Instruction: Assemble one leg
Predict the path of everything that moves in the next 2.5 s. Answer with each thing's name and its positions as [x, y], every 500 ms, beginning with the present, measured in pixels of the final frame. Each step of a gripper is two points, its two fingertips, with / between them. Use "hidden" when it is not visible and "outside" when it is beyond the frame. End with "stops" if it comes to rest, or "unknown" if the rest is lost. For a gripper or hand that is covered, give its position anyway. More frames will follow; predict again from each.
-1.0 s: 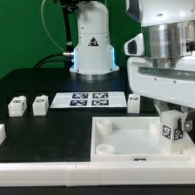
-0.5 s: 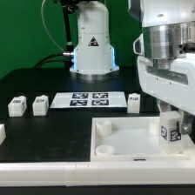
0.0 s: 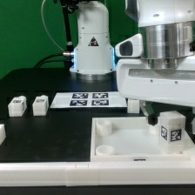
white tagged table leg: [172, 133] [173, 133] [173, 133] [171, 133] [161, 132] [155, 132]
white square tabletop: [138, 140] [138, 140] [138, 140] [136, 140] [130, 139] [126, 138]
robot gripper: [153, 125]/[193, 133] [156, 127]/[193, 131] [159, 128]/[191, 128] [160, 129]/[187, 127] [149, 127]/[175, 129] [142, 126]/[168, 131]

